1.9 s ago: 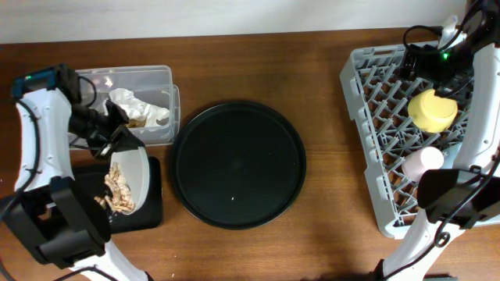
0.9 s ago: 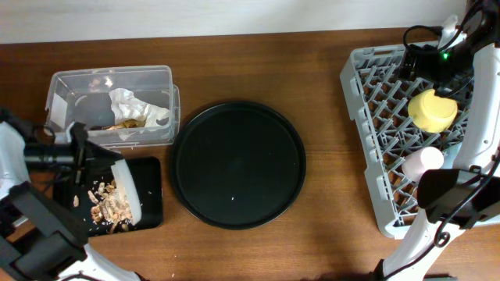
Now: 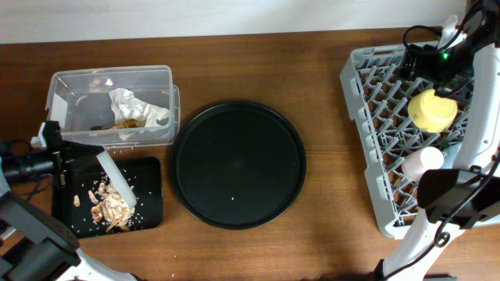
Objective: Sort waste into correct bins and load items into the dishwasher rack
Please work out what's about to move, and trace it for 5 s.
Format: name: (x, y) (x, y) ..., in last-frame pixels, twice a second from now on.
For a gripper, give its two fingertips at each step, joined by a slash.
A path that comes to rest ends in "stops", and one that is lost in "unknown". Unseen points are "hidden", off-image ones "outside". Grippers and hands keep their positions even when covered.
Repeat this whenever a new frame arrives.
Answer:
light grey plate: (116, 179) (114, 165) (111, 174) (118, 181) (141, 175) (198, 148) (227, 151) (223, 159) (220, 167) stops
robot's left gripper: (104, 150)/(104, 150) (96, 138)/(96, 138) (95, 146)/(95, 146) (97, 158)/(97, 158) (157, 147)/(157, 147) (230, 133)/(230, 133) (261, 153)/(261, 153) (259, 160)/(259, 160) (248, 171)/(259, 172) (233, 146)/(251, 148) (71, 157)/(123, 128)
robot's right gripper: (394, 77)/(433, 92) (394, 77)/(433, 92) (394, 77)/(433, 92) (394, 77)/(433, 92) (394, 77)/(433, 92) (394, 77)/(433, 92) (394, 77)/(433, 92) (394, 77)/(433, 92) (394, 77)/(433, 92) (395, 75)/(434, 89) (376, 73)/(398, 86)

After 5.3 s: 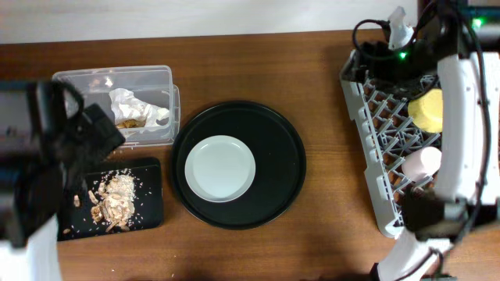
light grey plate: (220, 169) (220, 169) (220, 169) (230, 157) (267, 124) (365, 59) (384, 79) stops
robot's left gripper: (56, 158)/(106, 124) (64, 143)/(106, 114) (60, 148)/(100, 120) stops
robot's right gripper: (342, 76)/(374, 86) (256, 127)/(294, 121) (240, 147)/(263, 145) (242, 165)/(248, 164) (297, 115)/(297, 115) (428, 63)/(429, 63) (423, 82)/(423, 82) (380, 80)/(416, 82) (389, 85)/(443, 100) (378, 170)/(428, 184) (363, 173)/(409, 186)

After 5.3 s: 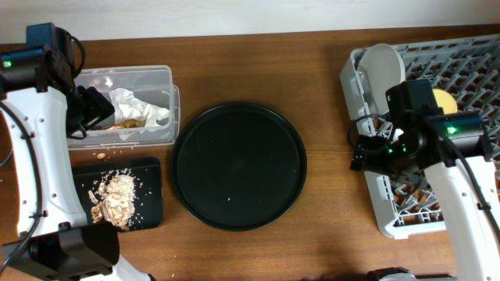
robot's left gripper: (60, 149)/(100, 120) (60, 149)/(100, 120) (60, 149)/(100, 120) (60, 149)/(100, 120) (60, 149)/(100, 120) (60, 149)/(100, 120) (60, 149)/(100, 120) (60, 149)/(100, 120) (59, 148)/(100, 121) (81, 151)/(125, 133) (101, 196)/(141, 175)
robot's right gripper: (356, 162)/(400, 174) (351, 154)/(390, 166) (355, 157)/(390, 166) (354, 163)/(388, 167) (356, 164)/(391, 166) stops

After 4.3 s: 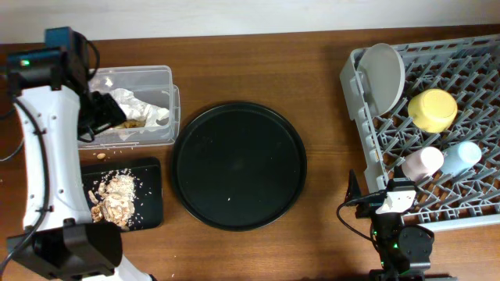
robot's left gripper: (70, 149)/(114, 127) (93, 177)/(135, 157) (106, 210)/(145, 189) (116, 198)/(155, 183) (136, 181)/(177, 180) (126, 176)/(170, 175) (128, 180)/(171, 179) stops

